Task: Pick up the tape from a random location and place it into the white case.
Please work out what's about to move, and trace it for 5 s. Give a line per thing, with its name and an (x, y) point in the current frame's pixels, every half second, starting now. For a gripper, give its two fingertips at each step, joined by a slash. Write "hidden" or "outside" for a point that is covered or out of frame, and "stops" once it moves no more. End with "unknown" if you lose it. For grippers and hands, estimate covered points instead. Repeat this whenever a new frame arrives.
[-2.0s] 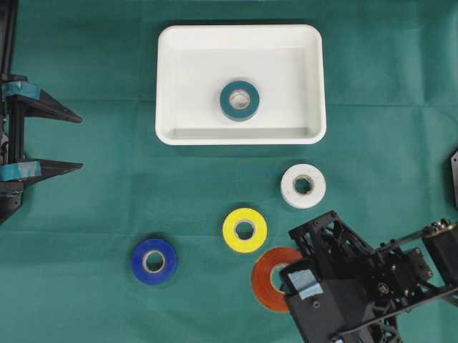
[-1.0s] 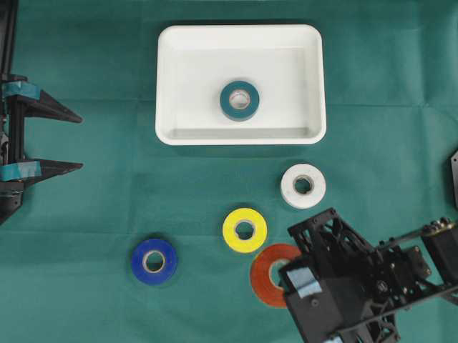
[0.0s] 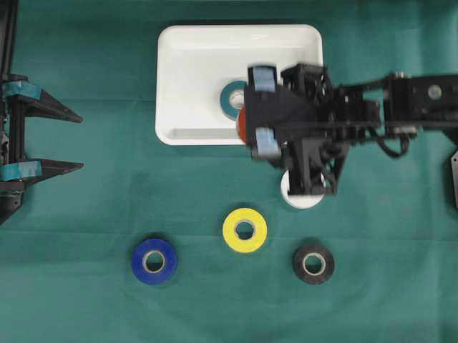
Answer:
red tape roll: (268, 125) (280, 47) (288, 31) (289, 32) (290, 34) (290, 47) (287, 65) (283, 77) (281, 83) stops
right gripper: (266, 156)/(266, 95) (269, 76)/(282, 19) (275, 57)/(291, 5) (277, 57)/(292, 6) (278, 59)/(293, 9) (280, 70)/(293, 23) (279, 88)/(290, 43) (274, 100)/(286, 56) (271, 107)/(285, 60) (274, 106)/(287, 55) (288, 86)/(299, 39)

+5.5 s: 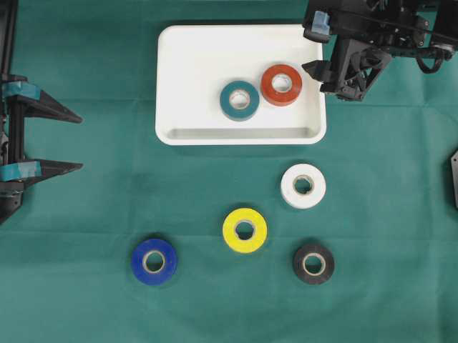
left gripper: (82, 120)/(83, 165) (82, 120)/(83, 165) (82, 121)/(82, 166) (82, 121)/(82, 166) (82, 121)/(82, 166) (82, 122)/(82, 167) (83, 139)/(79, 184) (94, 151)/(88, 197) (136, 154)/(133, 201) (208, 159)/(206, 207) (275, 158)/(275, 206)
right gripper: (302, 66)/(311, 23) (316, 98)/(322, 53) (331, 130)/(333, 83) (346, 158)/(345, 110) (363, 172)/(361, 127) (371, 177)/(369, 133) stops

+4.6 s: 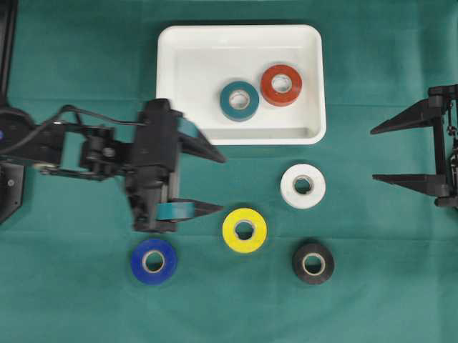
left gripper: (226, 160)/(224, 208) (287, 158)/(287, 206) (315, 150)/(318, 197) (317, 151)/(319, 199) (315, 149)/(317, 204) (315, 150)/(317, 206) (315, 152)/(316, 207) (314, 153)/(316, 208) (310, 157)/(312, 214) (309, 158)/(310, 215) (307, 159)/(308, 216)

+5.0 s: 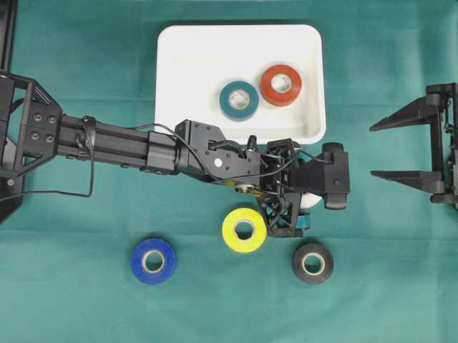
white tape roll: (303, 186) (303, 186) (303, 186) (299, 187) (299, 184) (302, 175) (303, 170) (305, 171) (307, 171) (285, 172) (236, 174)
left gripper: (307, 159)/(308, 216) (306, 162)/(307, 212) (305, 164)/(306, 207) (302, 166)/(303, 208) (302, 162)/(303, 206) (305, 152)/(306, 199) (306, 144)/(307, 194) (308, 145)/(309, 196) (310, 145)/(311, 198) (289, 145)/(290, 199) (240, 146)/(241, 202)

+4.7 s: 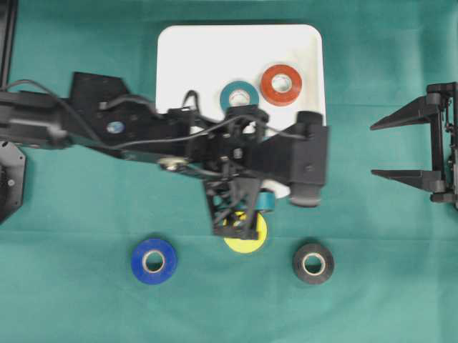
white tape roll: (270, 172) (213, 175) (154, 170) (151, 169) (181, 126) (169, 66) (169, 62) (170, 62) (175, 62) (181, 65) (187, 70)
left gripper: (275, 145)/(276, 200) (216, 146)/(216, 204) (156, 141)/(157, 201) (155, 140)/(155, 201) (185, 98)/(189, 153) (168, 39)/(187, 95) (166, 37)/(186, 90) (167, 37)/(187, 90) (171, 38)/(192, 88) (175, 42)/(197, 89) (180, 49)/(202, 92)

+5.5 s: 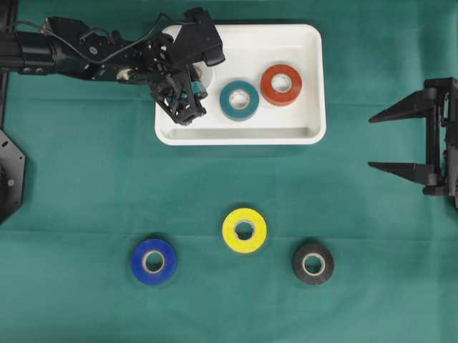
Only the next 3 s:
left gripper: (185, 55)/(208, 94) (188, 53)/(208, 92) (190, 52)/(209, 90) (189, 51)/(206, 89) (180, 51)/(196, 89) (201, 118)/(205, 163) (196, 117)/(200, 163)

